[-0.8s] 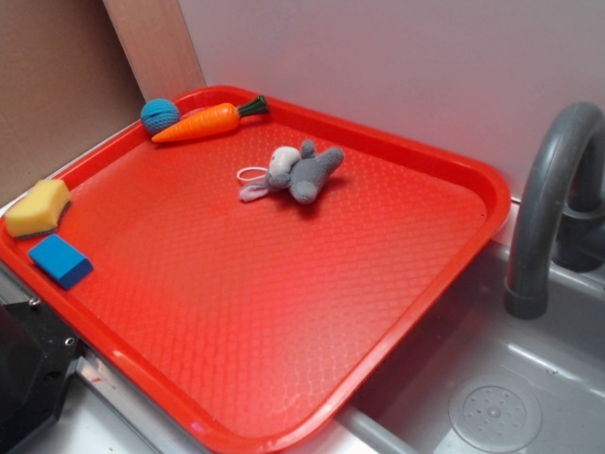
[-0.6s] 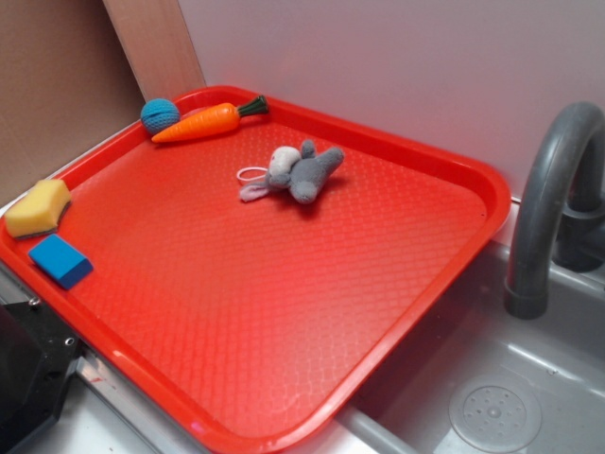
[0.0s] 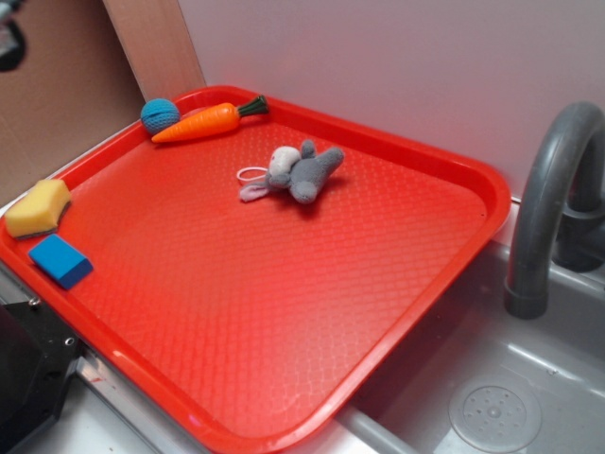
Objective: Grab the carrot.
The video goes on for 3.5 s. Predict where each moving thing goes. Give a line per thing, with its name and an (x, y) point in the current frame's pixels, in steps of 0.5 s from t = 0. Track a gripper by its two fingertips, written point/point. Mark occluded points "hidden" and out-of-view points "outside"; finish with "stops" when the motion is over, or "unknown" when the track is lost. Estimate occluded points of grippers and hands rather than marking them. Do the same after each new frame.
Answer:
orange toy carrot: (209, 121) (209, 121) (208, 122) (207, 123) (202, 123) (192, 123) (169, 97) (102, 27)
blue crocheted ball: (160, 116) (160, 116) (159, 117) (159, 118) (157, 119) (152, 123) (150, 130) (154, 124)
robot's right gripper: outside/(13, 58) (112, 39)/(141, 73) (183, 75)/(197, 112) (213, 99)/(232, 132) (196, 107)/(214, 136) (193, 113)/(207, 136) (180, 90)/(198, 112) (99, 24)/(126, 41)

